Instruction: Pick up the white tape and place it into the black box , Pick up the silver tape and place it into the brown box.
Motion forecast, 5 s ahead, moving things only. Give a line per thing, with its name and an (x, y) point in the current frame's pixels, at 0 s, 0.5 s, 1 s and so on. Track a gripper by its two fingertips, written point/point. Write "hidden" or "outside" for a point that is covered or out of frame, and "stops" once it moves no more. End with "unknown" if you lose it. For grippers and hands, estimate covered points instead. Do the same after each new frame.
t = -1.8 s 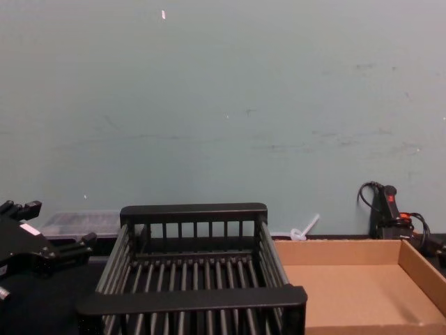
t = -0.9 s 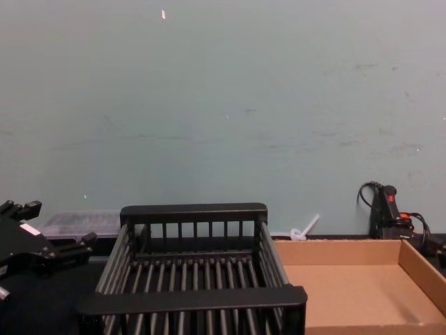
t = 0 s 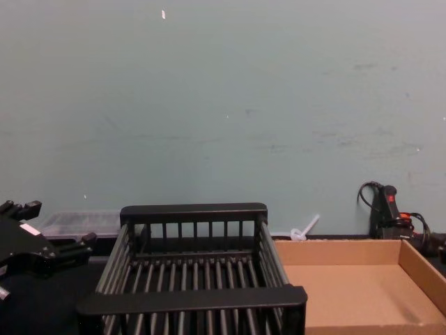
right gripper: (440, 249)/(445, 232) (436, 234)/(445, 217) outside outside outside outside outside outside outside outside outside

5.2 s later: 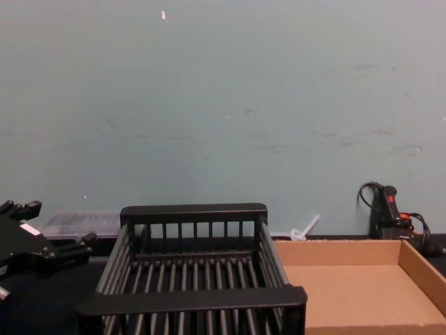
white tape roll: hidden hidden hidden hidden hidden hidden (445, 334) (432, 313) (380, 281) (319, 252) (265, 238)
right gripper: outside outside outside outside outside outside outside outside outside (332, 232)/(338, 227) (279, 219)/(285, 214)

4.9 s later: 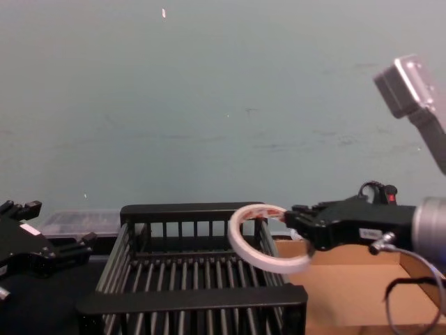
white tape roll: (270, 239) (241, 237) (231, 275) (228, 301) (233, 306) stops
right gripper: (285, 219)/(291, 214) (256, 217)/(262, 212) (252, 218)/(264, 210) (245, 222)/(269, 207) (240, 225)/(276, 203) (241, 225)/(282, 200) (283, 227)/(325, 200) (331, 272)/(371, 236) (379, 316)/(414, 301) outside outside

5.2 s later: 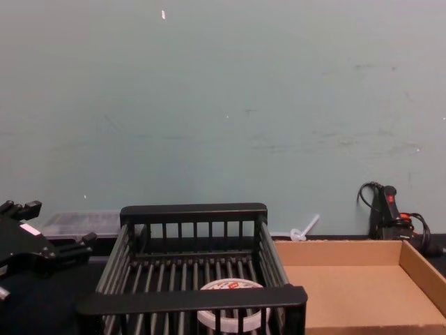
silver tape roll: hidden hidden hidden hidden hidden hidden hidden (382, 303) (390, 260) (385, 262) (382, 271)
right gripper: outside outside outside outside outside outside outside (383, 285)/(391, 278) (392, 243)/(399, 238) (388, 246)/(395, 242) (384, 249)/(392, 244)

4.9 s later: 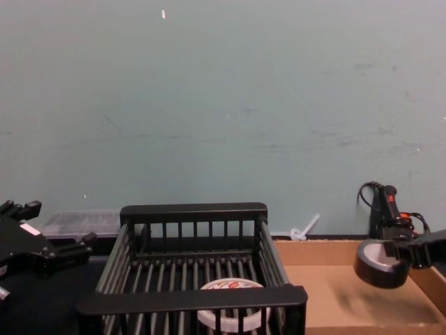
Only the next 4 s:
silver tape roll: (382, 264) (385, 302) stops
right gripper: (385, 249)/(392, 245) (380, 249)/(396, 242) (370, 252)/(406, 239) (369, 240)/(414, 224) (378, 231)/(430, 212) (386, 253)/(441, 234) (388, 257)/(443, 239) stops

